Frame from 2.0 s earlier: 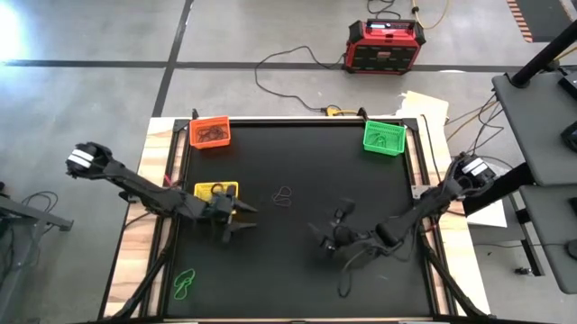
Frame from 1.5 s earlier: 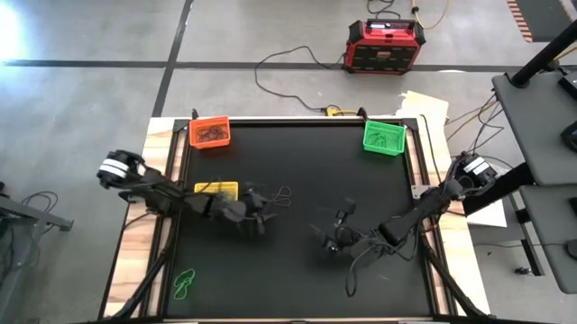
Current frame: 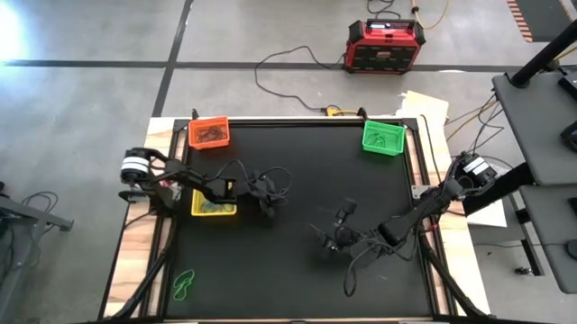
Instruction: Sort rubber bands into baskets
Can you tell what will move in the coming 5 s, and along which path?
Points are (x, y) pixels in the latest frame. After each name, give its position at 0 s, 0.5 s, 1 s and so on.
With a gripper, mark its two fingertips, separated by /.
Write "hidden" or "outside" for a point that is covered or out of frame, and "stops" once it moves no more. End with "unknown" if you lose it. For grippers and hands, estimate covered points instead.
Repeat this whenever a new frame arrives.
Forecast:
brown rubber band: (281, 198) hidden hidden hidden hidden hidden (213, 134) stops
left gripper: (279, 198)/(279, 201) (245, 152)/(247, 154) (222, 133)/(224, 135) (209, 131)/(215, 135) (210, 143)/(218, 153) (209, 206)/(205, 215) (193, 277)/(179, 280) (191, 279)/(179, 283) (187, 281)/(182, 283) (205, 272)/(203, 274) (230, 261)/(228, 263)

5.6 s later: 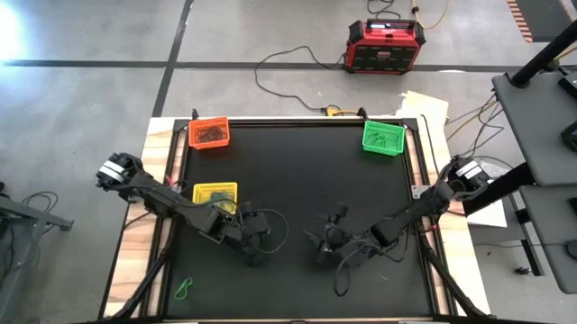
left gripper: (259, 247)/(258, 249) (260, 239)/(259, 241) (247, 217)/(246, 220) (252, 195)/(252, 197) (290, 171)/(290, 174) (313, 173)/(313, 176) (317, 180)/(317, 183) (308, 169)/(309, 182) (296, 186)/(296, 199) (292, 192)/(295, 205) (291, 197)/(290, 210)
right gripper: (303, 229)/(314, 245) (312, 236)/(323, 249) (312, 232)/(323, 246) (315, 212)/(322, 227) (321, 185)/(324, 197) (328, 180)/(331, 194) (334, 189)/(334, 202) (324, 178)/(324, 192) (323, 181)/(317, 191) (321, 184)/(319, 185) (328, 176)/(327, 178)

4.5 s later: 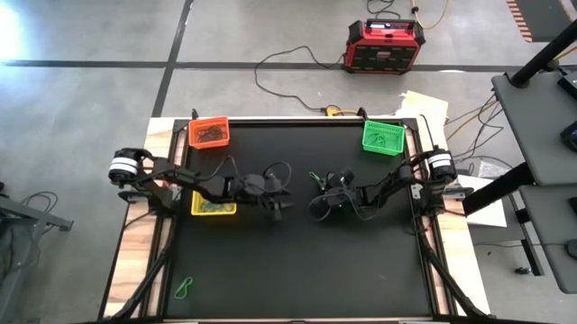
green rubber band: (316, 179) (322, 174) (359, 161) hidden hidden hidden hidden hidden hidden hidden hidden
left gripper: (292, 192)/(295, 205) (291, 197)/(290, 210) (288, 199)/(288, 212) (278, 214)/(276, 227) (268, 228)/(264, 242) (236, 257)/(226, 268) (196, 287)/(182, 293) (192, 288)/(179, 293) (189, 288)/(180, 293) (186, 289)/(182, 291) (187, 288)/(184, 290)
right gripper: (321, 184)/(319, 185) (328, 176)/(327, 178) (363, 158)/(362, 161) (369, 150)/(367, 155) (374, 141)/(372, 148) (369, 138)/(367, 147) (358, 139)/(358, 150) (356, 139)/(358, 151) stops

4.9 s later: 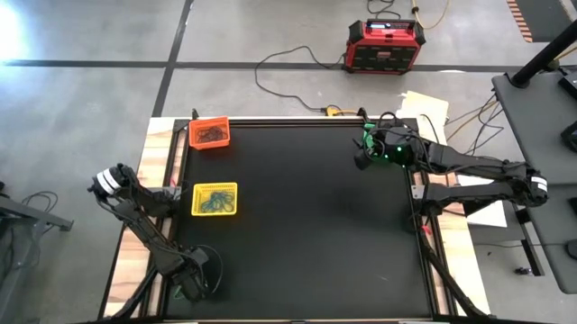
green rubber band: (181, 290) hidden hidden hidden hidden hidden (308, 216) (308, 216) (322, 183) hidden hidden
left gripper: (185, 288)/(182, 290) (195, 289)/(192, 290) (232, 273)/(230, 275) (279, 225)/(279, 227) (299, 216)/(299, 218) (305, 215)/(305, 218) (295, 209)/(294, 222) (280, 214)/(275, 231) (268, 222)/(260, 239) (258, 235)/(248, 251) (249, 241)/(238, 255)
right gripper: (352, 139)/(355, 151) (350, 139)/(353, 155) (337, 150)/(337, 166) (323, 180)/(324, 198) (320, 195)/(320, 212) (312, 210)/(313, 222) (315, 216)/(315, 219) (316, 216)/(316, 219) (336, 176)/(336, 178) (371, 143)/(371, 147) (372, 139)/(370, 149)

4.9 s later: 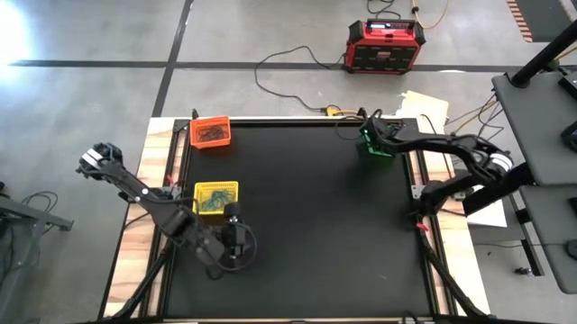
left gripper: (250, 246)/(238, 260) (245, 224)/(240, 236) (238, 200)/(237, 210) (227, 177)/(227, 187) (222, 180)/(222, 189) (227, 182)/(226, 191) (228, 183)/(228, 192) stops
right gripper: (375, 138)/(374, 147) (359, 145)/(356, 157) (344, 163)/(341, 177) (340, 189)/(340, 202) (362, 188)/(362, 194) stops

